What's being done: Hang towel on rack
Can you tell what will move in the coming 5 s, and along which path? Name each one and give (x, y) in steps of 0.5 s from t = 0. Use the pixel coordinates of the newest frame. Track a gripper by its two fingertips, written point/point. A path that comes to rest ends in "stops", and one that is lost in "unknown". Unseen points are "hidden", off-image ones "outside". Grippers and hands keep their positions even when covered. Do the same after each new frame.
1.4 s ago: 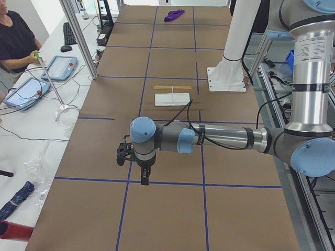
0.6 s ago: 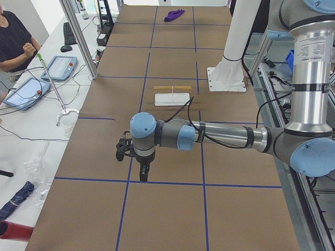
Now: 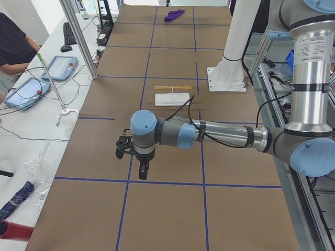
purple towel: (174, 15) (174, 15) (174, 15) (174, 15) (173, 15) (172, 16) (169, 16) (161, 11) (154, 15) (148, 20) (143, 25)
robot's left gripper: (144, 176)/(147, 158) (144, 175)/(147, 156) (143, 174)/(147, 156) (144, 172)/(147, 154) (144, 171)/(147, 153) (143, 170)/(147, 152) (142, 167)/(146, 149) (141, 165)/(145, 147) (134, 160)/(140, 143) (124, 139)/(133, 124) (128, 111)/(133, 96)
robot's right gripper: (168, 7)/(168, 3) (173, 12)/(170, 8) (177, 15)/(173, 11) (179, 16)/(174, 13) (178, 16)/(174, 14) (175, 16)/(175, 16) (171, 14)/(171, 14) (162, 8)/(162, 7) (154, 3)/(154, 3) (146, 8)/(146, 8) (143, 21)/(143, 21)

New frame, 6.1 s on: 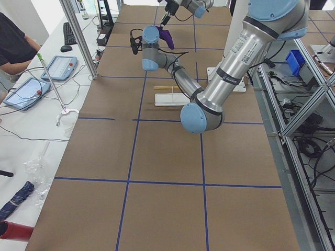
purple towel: (160, 37) (162, 38) (163, 38) (164, 39) (164, 39) (164, 42) (162, 49) (161, 55) (158, 56) (151, 52) (153, 50)
robot's left gripper: (150, 57)/(147, 43) (150, 51)/(145, 37) (151, 51)/(146, 38) (153, 49)/(149, 35) (152, 43)/(151, 39) (152, 41)/(151, 41) (151, 42)/(151, 41) (151, 41)/(151, 41) (150, 37)/(150, 37) (144, 32)/(144, 32) (146, 31)/(146, 30)
robot's right gripper: (159, 31)/(159, 31) (165, 34)/(165, 34) (165, 32)/(165, 33) (164, 32)/(164, 32) (164, 32)/(164, 32) (164, 32)/(164, 32) (168, 30)/(165, 33) (172, 31)/(167, 33) (168, 29)/(165, 30) (160, 24)/(158, 21) (161, 20)/(159, 14)

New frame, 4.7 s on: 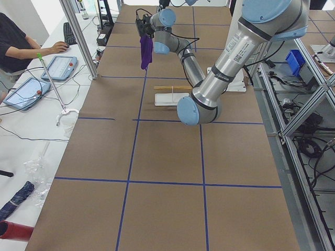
purple towel: (147, 51) (157, 50) (168, 59) (171, 71) (171, 82) (169, 89) (169, 92) stops
robot's left gripper: (144, 30)/(144, 29) (150, 33)/(150, 33) (162, 46)/(162, 46) (167, 59)/(166, 58) (166, 77)/(165, 76) (165, 90)/(165, 90) (167, 97)/(163, 93) (169, 96)/(162, 87) (159, 93)/(156, 84) (146, 95)/(146, 85) (132, 104)/(136, 94)
robot's right gripper: (160, 24)/(159, 19) (162, 16)/(159, 9) (165, 8)/(162, 2) (166, 6)/(164, 2) (164, 3)/outside (164, 2)/outside (165, 2)/outside (165, 2)/outside (165, 1)/outside (164, 2)/outside (163, 4)/(162, 0)

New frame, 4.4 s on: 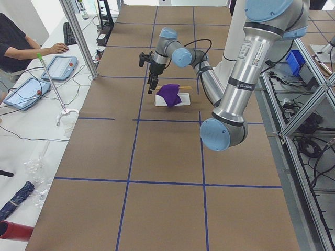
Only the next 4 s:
robot's left gripper: (149, 94)/(149, 85) (135, 101)/(138, 91) (124, 120)/(130, 107) (125, 147)/(131, 132) (135, 171)/(140, 153) (141, 180)/(145, 162) stops

